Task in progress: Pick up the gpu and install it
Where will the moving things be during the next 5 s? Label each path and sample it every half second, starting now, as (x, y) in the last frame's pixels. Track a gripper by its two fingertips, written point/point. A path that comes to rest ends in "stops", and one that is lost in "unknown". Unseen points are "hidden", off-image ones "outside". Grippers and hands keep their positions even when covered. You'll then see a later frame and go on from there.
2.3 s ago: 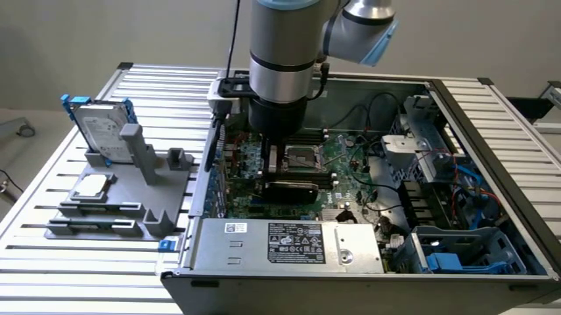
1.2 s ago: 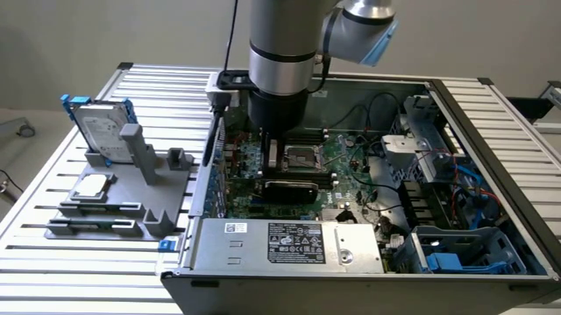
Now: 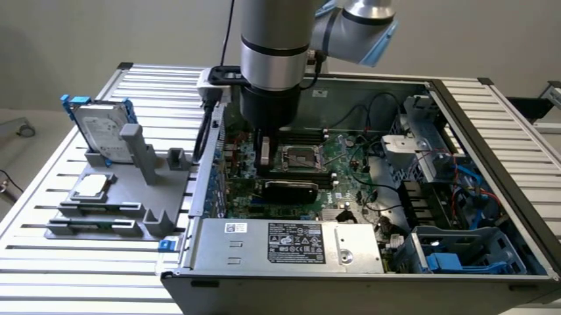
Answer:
gripper: (263, 172)/(263, 173) (259, 174)/(259, 174) (255, 174)/(255, 174) (251, 174)/(251, 174) (247, 173)/(247, 173) (245, 172)/(245, 173) (243, 171)/(243, 171) (240, 170)/(240, 170) (237, 169)/(237, 169) (234, 169)/(234, 169) (232, 169)/(232, 169)

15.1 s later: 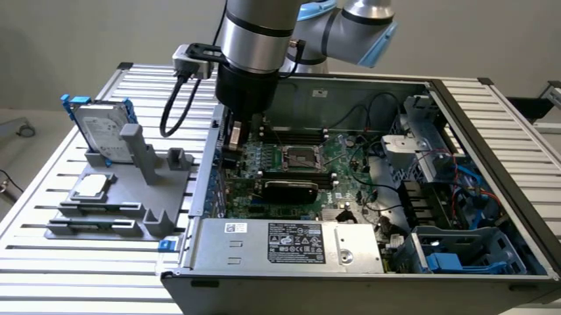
gripper: (229, 166)/(229, 166) (229, 165)/(229, 166) (229, 165)/(229, 166) (229, 166)/(229, 166) (229, 166)/(229, 166) (229, 166)/(229, 167) (230, 166)/(230, 166) (233, 165)/(233, 166) (239, 165)/(239, 166) (245, 166)/(244, 166) (251, 166)/(251, 166)

